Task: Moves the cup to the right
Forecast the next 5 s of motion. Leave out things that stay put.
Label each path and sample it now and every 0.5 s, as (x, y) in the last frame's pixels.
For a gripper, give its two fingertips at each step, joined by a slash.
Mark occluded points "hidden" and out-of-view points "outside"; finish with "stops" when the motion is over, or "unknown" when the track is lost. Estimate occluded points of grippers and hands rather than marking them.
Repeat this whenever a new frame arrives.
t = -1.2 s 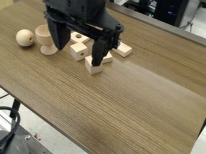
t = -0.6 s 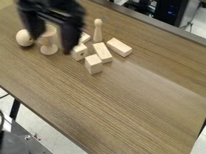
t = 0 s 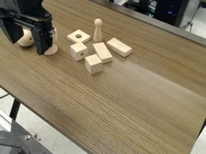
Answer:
wooden cup: (47, 39) (47, 39) (47, 39) (47, 39) (47, 39) (47, 39) (47, 39) (47, 39) (48, 35) (50, 30) (52, 25)
black robot gripper: (14, 43)/(41, 55) (7, 40)/(33, 48) (0, 35)/(25, 41) (5, 34)/(30, 40) (15, 32)/(39, 39) (24, 31)/(48, 38) (30, 31)/(53, 37) (40, 32)/(62, 38) (45, 28)/(63, 35) (49, 24)/(62, 30) (53, 20)/(61, 25)

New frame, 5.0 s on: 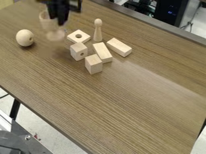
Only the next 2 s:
wooden cup: (52, 25) (61, 15) (84, 16) (109, 29) (133, 42)
black robot gripper: (53, 20)/(61, 25) (62, 10)/(70, 16) (87, 11)/(95, 18) (112, 26)/(120, 33) (137, 41)/(145, 48)

